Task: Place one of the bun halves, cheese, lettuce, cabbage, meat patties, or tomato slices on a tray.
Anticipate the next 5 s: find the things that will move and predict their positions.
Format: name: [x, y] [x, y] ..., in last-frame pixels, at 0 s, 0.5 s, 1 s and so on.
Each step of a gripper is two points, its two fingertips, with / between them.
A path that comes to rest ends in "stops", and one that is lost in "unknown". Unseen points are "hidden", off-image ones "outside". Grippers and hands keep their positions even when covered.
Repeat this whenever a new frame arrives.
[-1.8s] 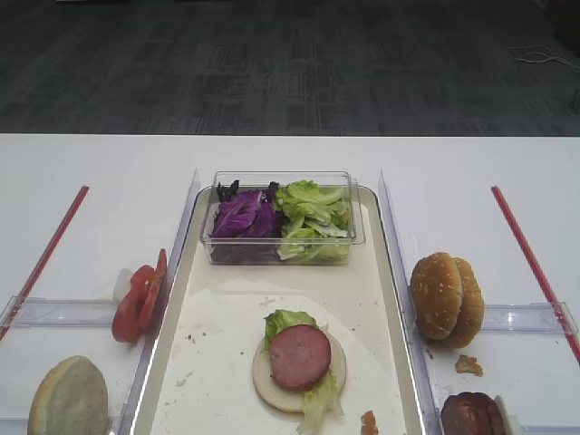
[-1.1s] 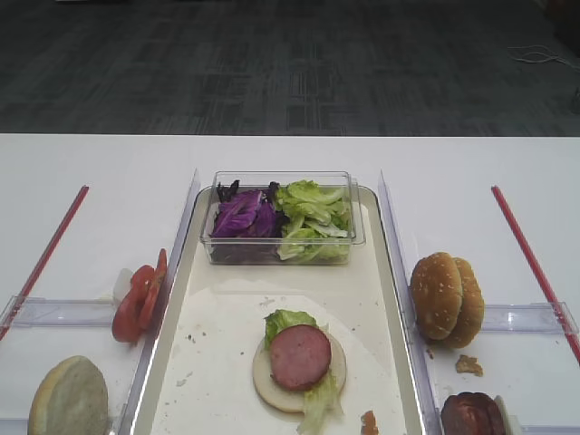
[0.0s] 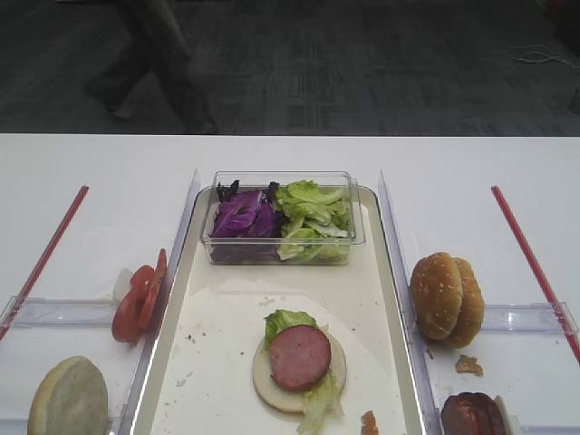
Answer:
black robot gripper: outside outside [0, 116]/[39, 121] [42, 104]/[81, 106] [95, 121]/[133, 122] [148, 146]/[184, 149] [200, 172]/[235, 175] [220, 192]/[254, 195] [226, 218]/[258, 220] [228, 229]/[258, 230] [234, 230]/[248, 231]

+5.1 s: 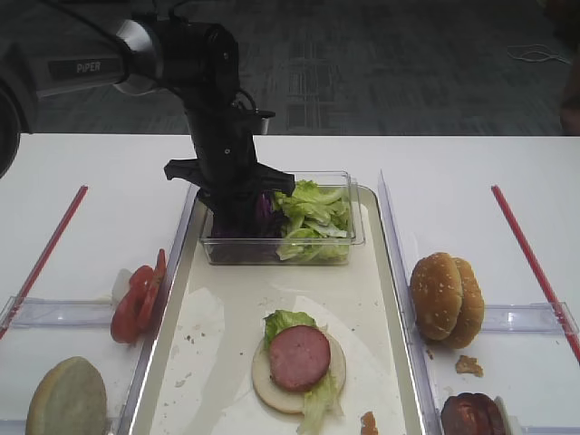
purple cabbage strip: [235, 217] [232, 217] [233, 211] [234, 204] [238, 208] [243, 214] [250, 231] [265, 283] [280, 335] [285, 352] [287, 352]
black robot gripper: [236, 230]/[245, 231] [233, 229]/[241, 230] [236, 218]/[243, 219] [240, 204]/[247, 205] [245, 205]/[252, 206] [249, 211]/[257, 211] [257, 227]/[265, 227] [273, 278]/[282, 278] [290, 329]/[298, 330] [296, 345]/[304, 346] [298, 345]/[306, 346]

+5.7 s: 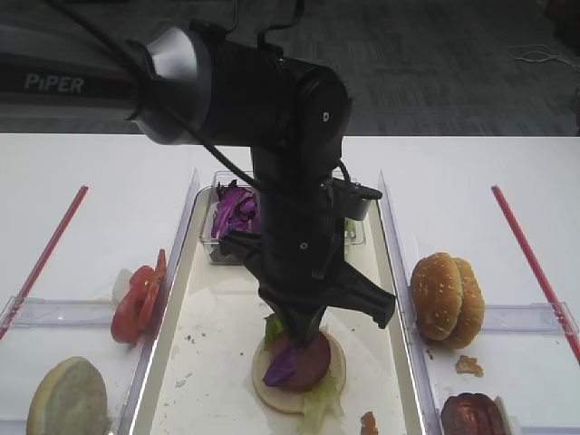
black robot gripper: [300, 345]/[307, 345] [290, 342]/[311, 349] [273, 332]/[327, 355] [279, 310]/[338, 335] [302, 252]/[364, 274] [277, 210]/[337, 224] [219, 178]/[274, 183] [120, 130]/[175, 129] [25, 90]/[84, 85] [8, 85]/[70, 82] outside

